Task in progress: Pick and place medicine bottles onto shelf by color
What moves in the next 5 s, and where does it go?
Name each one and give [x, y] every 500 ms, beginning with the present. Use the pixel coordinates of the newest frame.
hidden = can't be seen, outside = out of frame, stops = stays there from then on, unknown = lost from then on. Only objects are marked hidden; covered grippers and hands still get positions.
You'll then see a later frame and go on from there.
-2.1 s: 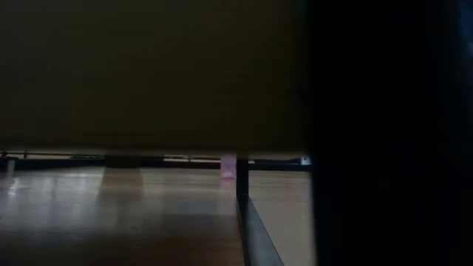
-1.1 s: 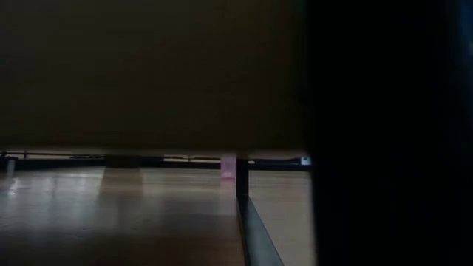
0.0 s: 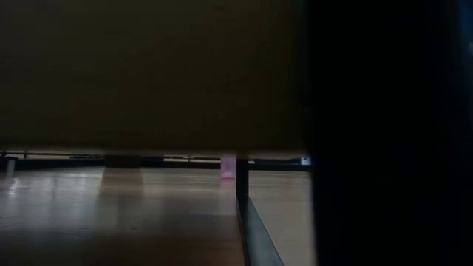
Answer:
pink medicine bottle: [228, 164] [228, 164] [228, 164] [228, 164] [228, 164] [228, 164] [228, 164] [228, 164] [228, 164] [221, 158] [211, 151]

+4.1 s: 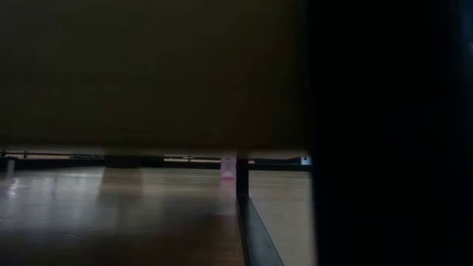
pink medicine bottle: [228, 164] [219, 157] [211, 151] hidden hidden hidden hidden hidden hidden hidden hidden

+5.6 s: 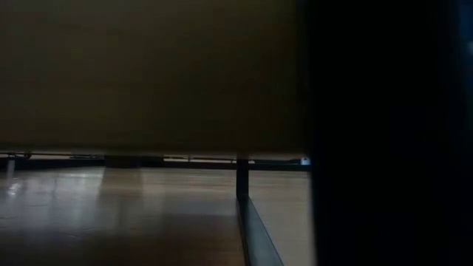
wooden shelf with black frame: [229, 103] [229, 103] [229, 103] [229, 103] [229, 103] [229, 103] [229, 103] [218, 103] [196, 104] [192, 106] [187, 107]

